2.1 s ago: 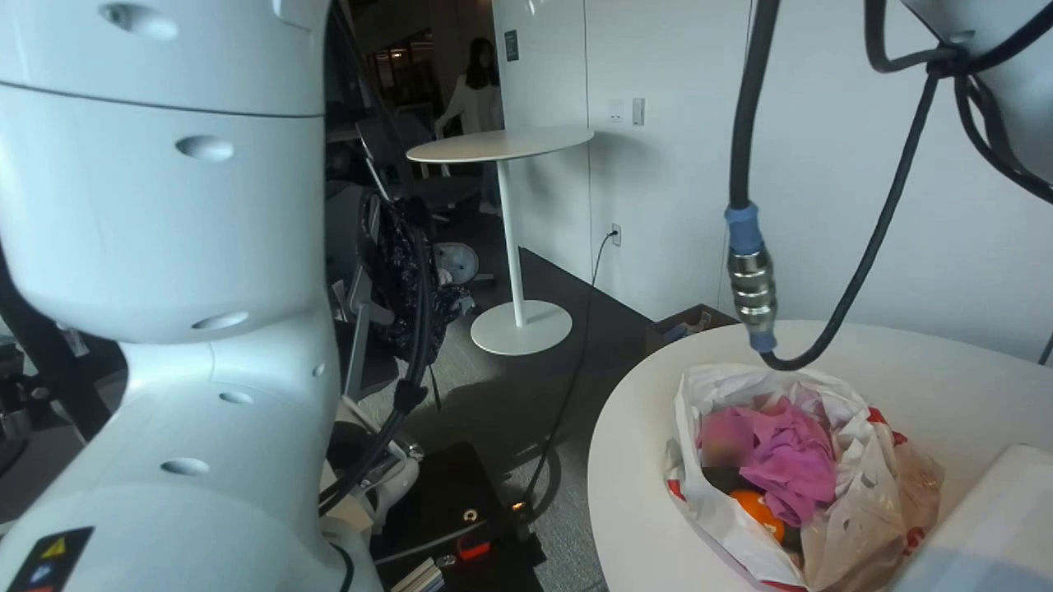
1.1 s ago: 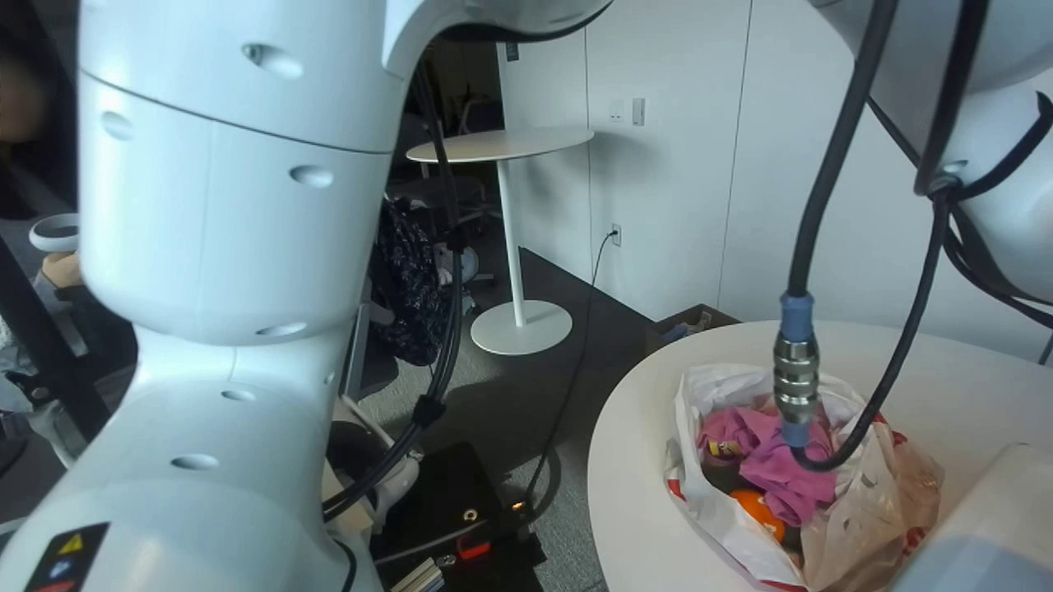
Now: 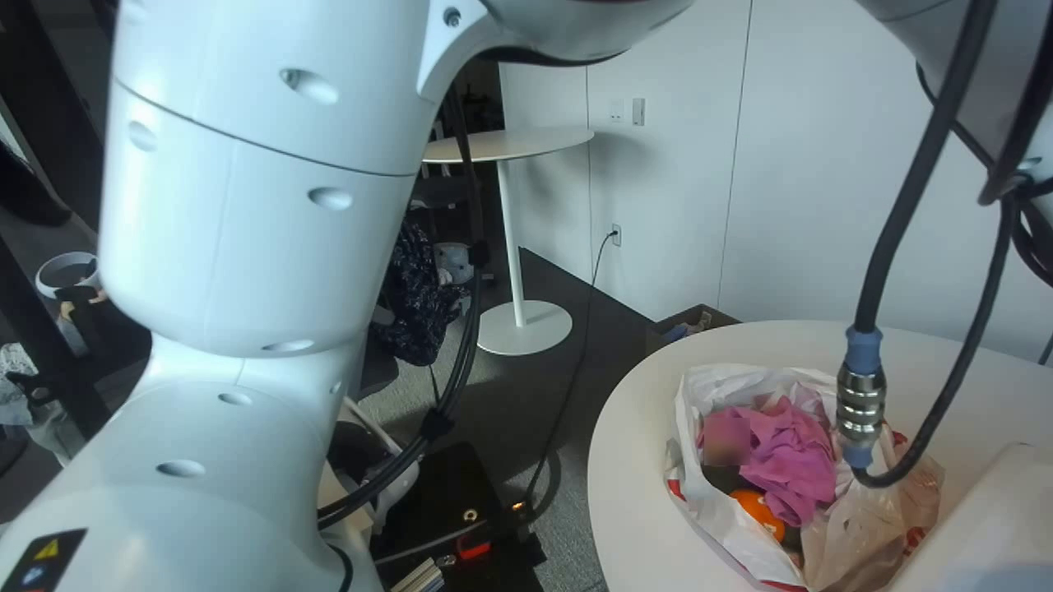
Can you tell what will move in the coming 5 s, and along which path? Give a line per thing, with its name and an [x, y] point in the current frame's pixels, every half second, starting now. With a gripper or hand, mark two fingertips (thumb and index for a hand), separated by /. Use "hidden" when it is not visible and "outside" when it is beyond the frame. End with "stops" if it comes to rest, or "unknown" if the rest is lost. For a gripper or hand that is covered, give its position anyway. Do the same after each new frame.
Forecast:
green fruit: hidden hidden hidden hidden hidden [988, 493] [846, 443] [795, 460] [806, 473] [814, 483] [814, 483]
human hand: [79, 291]/[102, 298] outside outside outside [150, 191]/[168, 187] outside outside [193, 202]/[208, 205] [173, 191]/[188, 200] [153, 193]/[170, 205] [140, 246]/[155, 251]
gripper: outside outside outside outside outside [1033, 517]/[961, 471] [869, 453]/[828, 426] [815, 476]/[781, 450] [814, 488]/[772, 456] [903, 474]/[859, 432] outside

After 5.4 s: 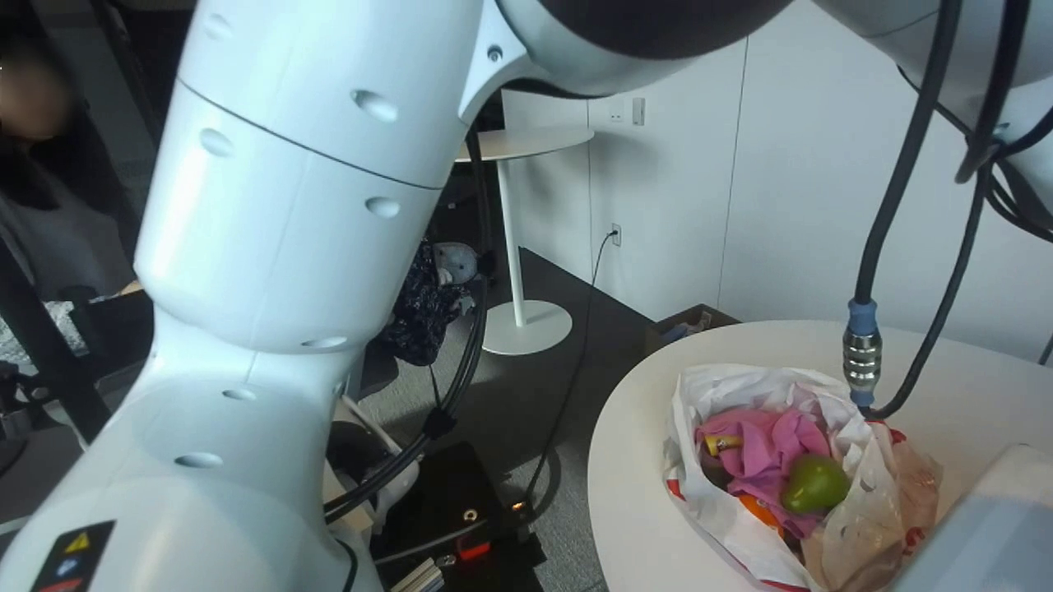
brown plush animal: hidden hidden hidden hidden hidden hidden [1045, 442] [975, 438] [895, 434] [847, 435] [798, 436]
human hand: [128, 288]/[143, 288] outside outside outside outside [115, 214]/[132, 219] [124, 184]/[144, 183] outside outside outside outside
gripper: outside outside outside outside outside outside outside [989, 441]/[985, 435] [840, 436]/[834, 431] [786, 433]/[781, 429] [775, 430]/[769, 425]

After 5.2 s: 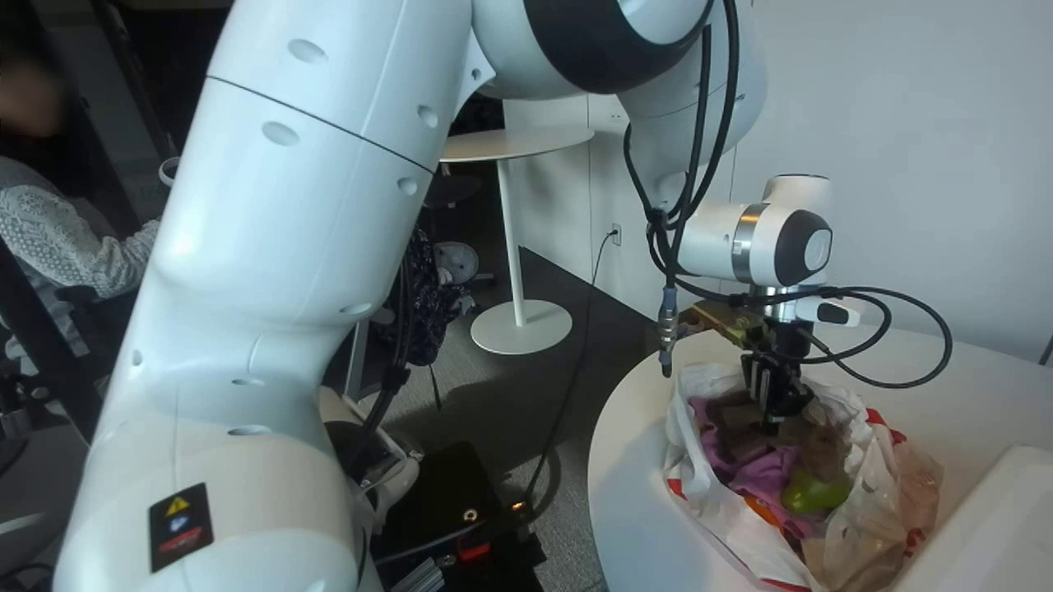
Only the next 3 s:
green fruit: [816, 487] [819, 490] [822, 493] [833, 501] [844, 510] hidden hidden
brown plush animal: [778, 436] [777, 445] [777, 454] [797, 460] [820, 465] [817, 490] [816, 496]
human hand: outside outside [202, 201]/[220, 196] [171, 210]/[193, 205] [135, 221]/[161, 216] [127, 217]/[150, 214] [111, 171]/[130, 171]
gripper: [770, 434]/[764, 429] [758, 457]/[752, 450] [751, 471]/[746, 463] [755, 481]/[741, 453] [822, 504]/[807, 463] [860, 541]/[838, 491] [848, 508]/[820, 458]

